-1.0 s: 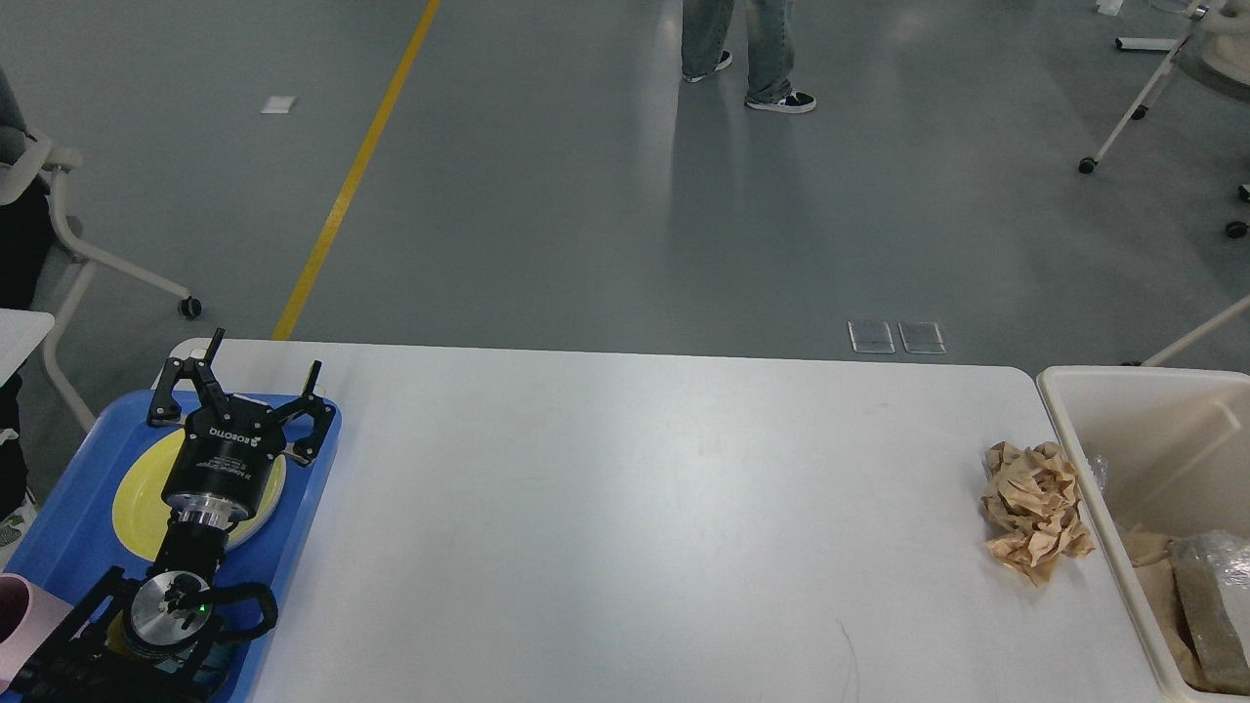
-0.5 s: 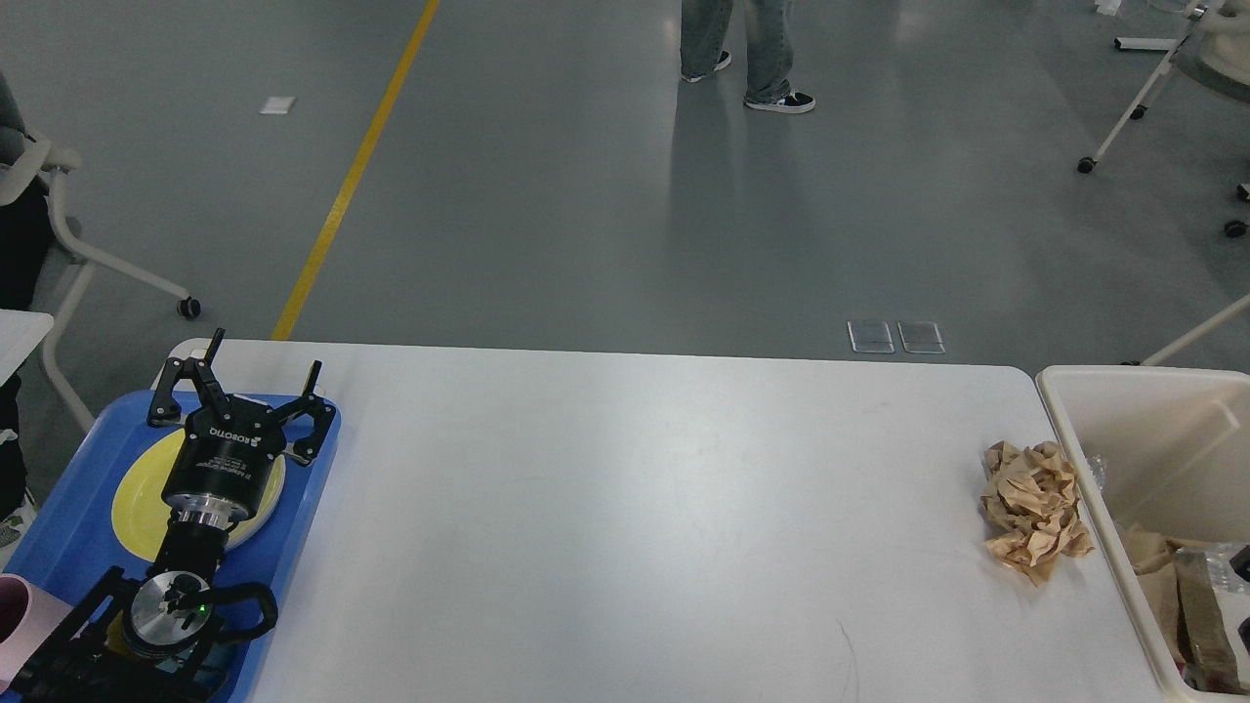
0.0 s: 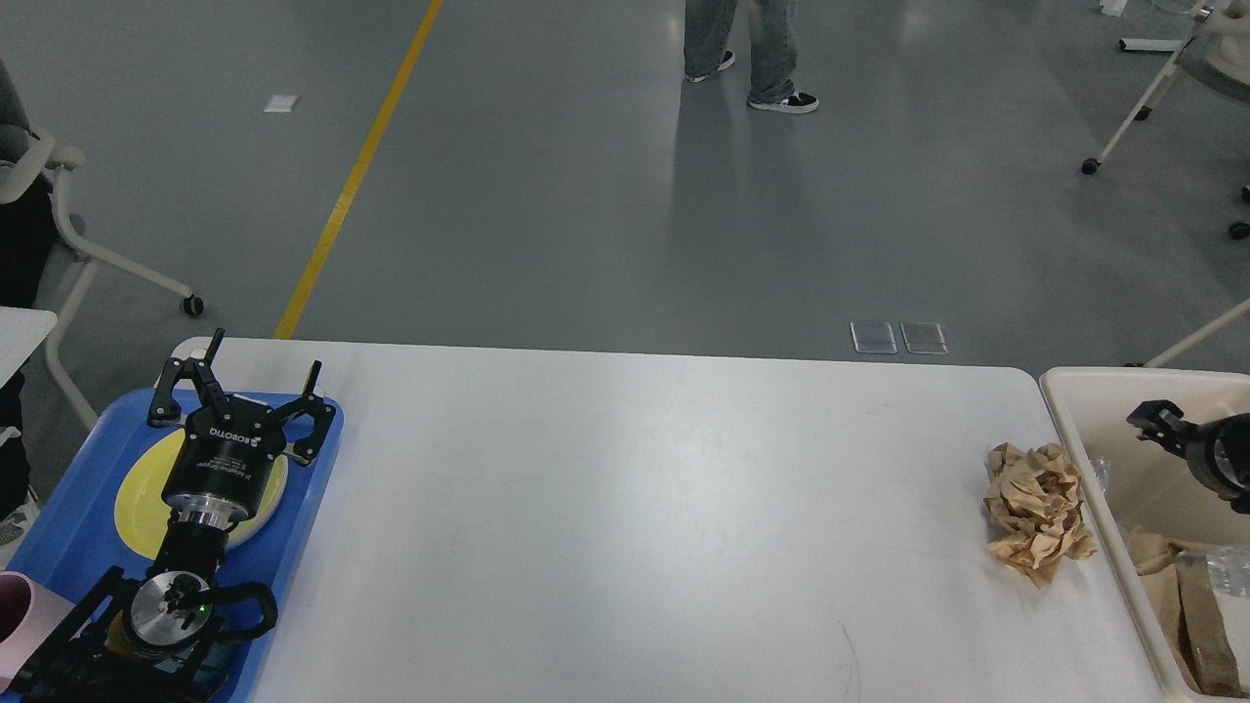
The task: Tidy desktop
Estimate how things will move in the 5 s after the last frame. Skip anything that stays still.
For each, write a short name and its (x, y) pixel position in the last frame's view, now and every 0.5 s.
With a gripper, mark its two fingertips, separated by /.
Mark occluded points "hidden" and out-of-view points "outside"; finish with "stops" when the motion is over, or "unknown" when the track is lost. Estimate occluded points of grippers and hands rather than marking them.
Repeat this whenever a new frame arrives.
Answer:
crumpled brown paper ball: (1035, 510) (1035, 510) (1035, 510) (1035, 510) (1035, 510) (1035, 510) (1035, 509) (1033, 506) (1012, 494) (997, 464) (1038, 440)
robot's right gripper: (1150, 432)/(1227, 485) (974, 390)/(1069, 413) (915, 389)/(1026, 406) (974, 389)/(1079, 417) (1008, 434)/(1099, 470) (999, 464)/(1077, 506) (995, 481)/(1071, 515) (1019, 516)/(1031, 521) (1002, 520)/(1002, 520) (977, 463)/(977, 463) (985, 401)/(985, 401)

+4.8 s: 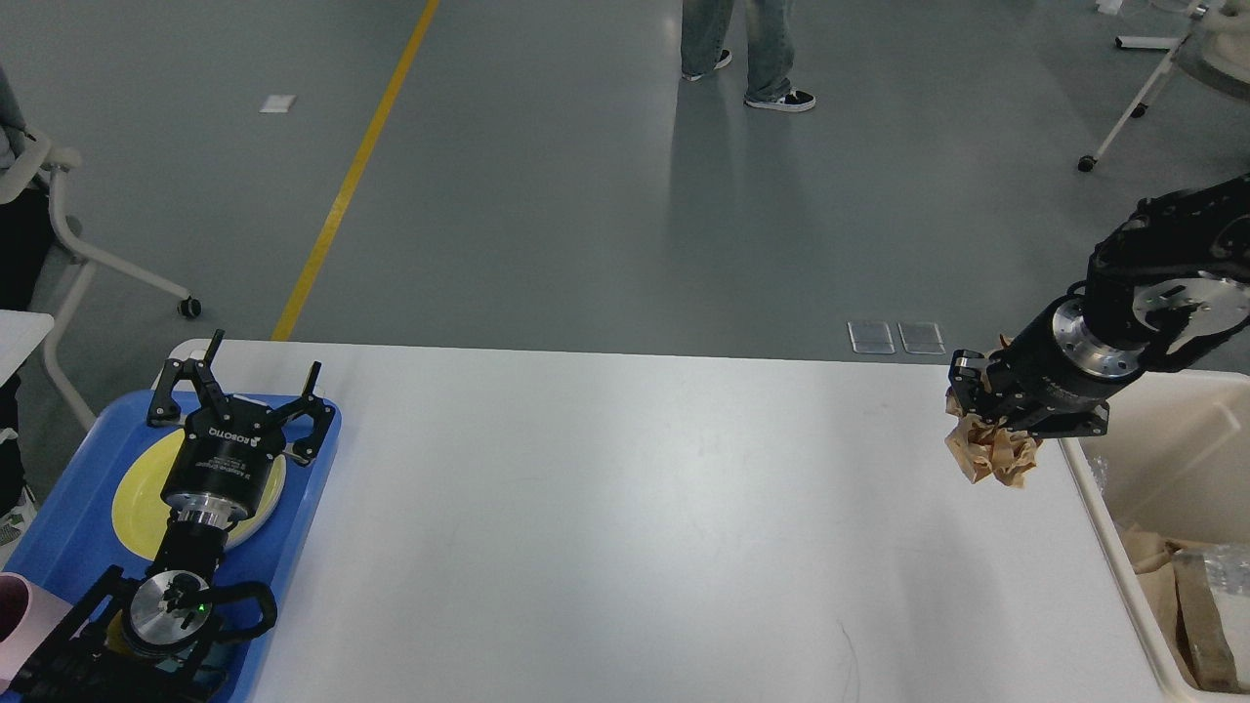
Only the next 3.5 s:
crumpled brown paper ball: (992, 437) (1114, 445) hidden hidden hidden (1197, 590) (1202, 610) (1207, 629)
robot's right gripper: (978, 427)/(978, 427) (1042, 436)/(1042, 436) outside outside (1240, 593)/outside (1215, 556)/outside (1147, 298)/(1135, 375) (1042, 246)/(974, 301)

